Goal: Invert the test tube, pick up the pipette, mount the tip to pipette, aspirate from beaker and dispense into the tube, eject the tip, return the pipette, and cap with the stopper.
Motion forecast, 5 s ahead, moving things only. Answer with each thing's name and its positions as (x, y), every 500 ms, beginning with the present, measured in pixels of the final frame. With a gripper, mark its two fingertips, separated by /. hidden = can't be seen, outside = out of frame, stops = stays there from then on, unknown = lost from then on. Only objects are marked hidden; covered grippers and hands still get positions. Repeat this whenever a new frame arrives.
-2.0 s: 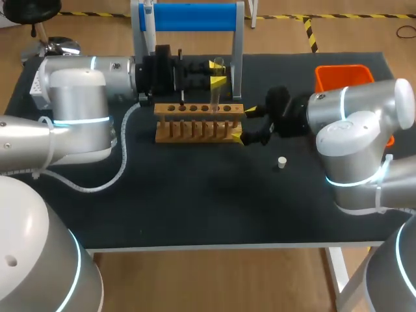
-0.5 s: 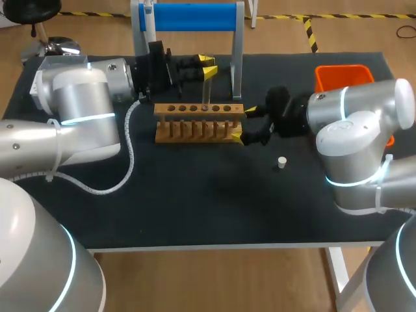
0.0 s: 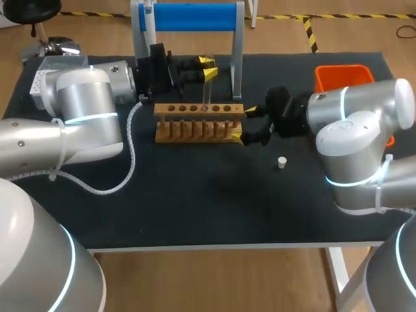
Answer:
clear glass test tube: (207, 83) (207, 84) (207, 86) (206, 89) (206, 93) (205, 96) (205, 98) stops
robot's left gripper: (215, 63)/(217, 68) (214, 65)/(216, 70) (214, 68)/(216, 73) (214, 71)/(216, 76) (213, 75)/(215, 80) (212, 78)/(214, 83) (211, 80)/(213, 84) (210, 82)/(212, 87) (209, 79)/(216, 93) (189, 74)/(199, 95) (162, 79)/(173, 99)

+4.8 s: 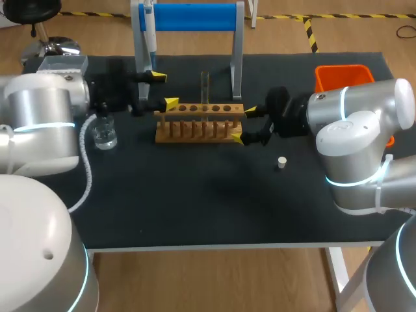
robot's left gripper: (168, 78)/(179, 98) (161, 79)/(172, 100) (121, 68)/(139, 85) (109, 53)/(132, 68) (85, 58)/(112, 70) (65, 70)/(93, 79) (46, 82)/(75, 88) (38, 85)/(67, 90) (40, 79)/(68, 85) (37, 75)/(65, 79) (40, 74)/(68, 79)

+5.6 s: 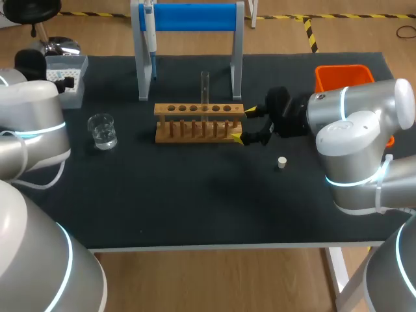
robot's left gripper: (45, 73)/(72, 78) (53, 72)/(66, 75) (54, 71)/(66, 73) (53, 69)/(64, 71) (54, 70)/(63, 72) (56, 71)/(63, 72) (57, 71)/(64, 73) (60, 73)/(62, 73) (59, 69)/(61, 70) (56, 59)/(58, 59) (56, 53)/(58, 54)

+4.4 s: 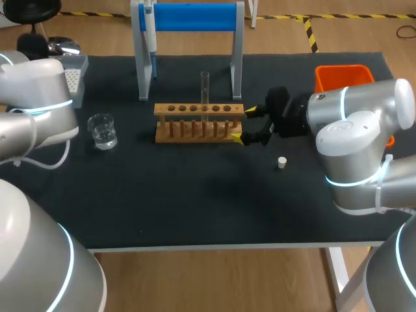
blue pipette tip: hidden hidden hidden (117, 62) (143, 66) (168, 77) (192, 87) (200, 89) (205, 89) (208, 88) (208, 88)
robot's left gripper: (56, 61)/(58, 61) (55, 54)/(57, 54) (80, 52)/(82, 53) (118, 50)/(119, 51) (142, 57)/(143, 59) (168, 68)/(168, 70) (198, 79)/(198, 82) (211, 78)/(211, 80) (215, 78)/(215, 81) stops

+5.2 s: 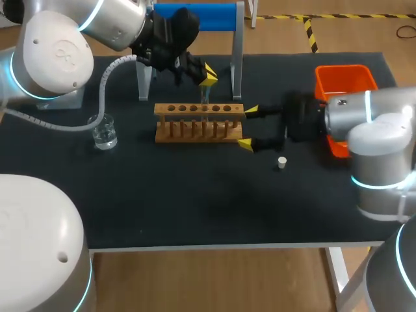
blue pipette tip: (208, 88) (208, 88) (208, 88) (208, 88) (208, 88) (208, 88) (208, 88) (208, 88) (208, 89) (211, 91) (239, 107)
robot's left gripper: (215, 78)/(216, 80) (215, 78)/(216, 80) (215, 78)/(216, 80) (215, 78)/(216, 80) (215, 78)/(216, 80) (215, 78)/(216, 80) (215, 78)/(216, 80) (215, 78)/(216, 80) (215, 78)/(215, 80) (215, 75)/(216, 83) (213, 66)/(218, 93)
robot's right gripper: (236, 142)/(242, 117) (246, 136)/(247, 107) (224, 124)/(222, 96) (214, 112)/(212, 86) (206, 99)/(205, 86) (202, 96)/(201, 85) (199, 94)/(198, 85) (198, 92)/(197, 85) (198, 90)/(197, 87) (200, 92)/(200, 91) (225, 111)/(225, 110)

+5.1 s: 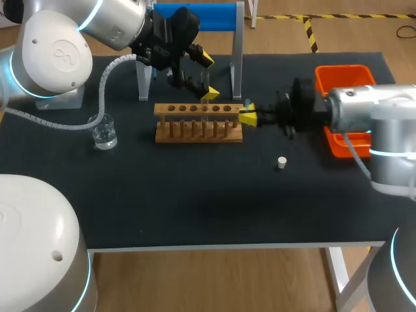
blue pipette tip: (246, 111) (289, 129) (306, 139) (313, 143) stops
robot's left gripper: (213, 66)/(218, 93) (213, 66)/(218, 93) (213, 66)/(218, 93) (213, 66)/(218, 93) (213, 66)/(218, 93) (206, 66)/(213, 93) (162, 64)/(173, 88) (130, 69)/(150, 88) (120, 69)/(147, 84) (118, 68)/(150, 79) (118, 62)/(151, 71)
robot's right gripper: (234, 115)/(234, 114) (277, 133)/(277, 132) (301, 147)/(301, 145) stops

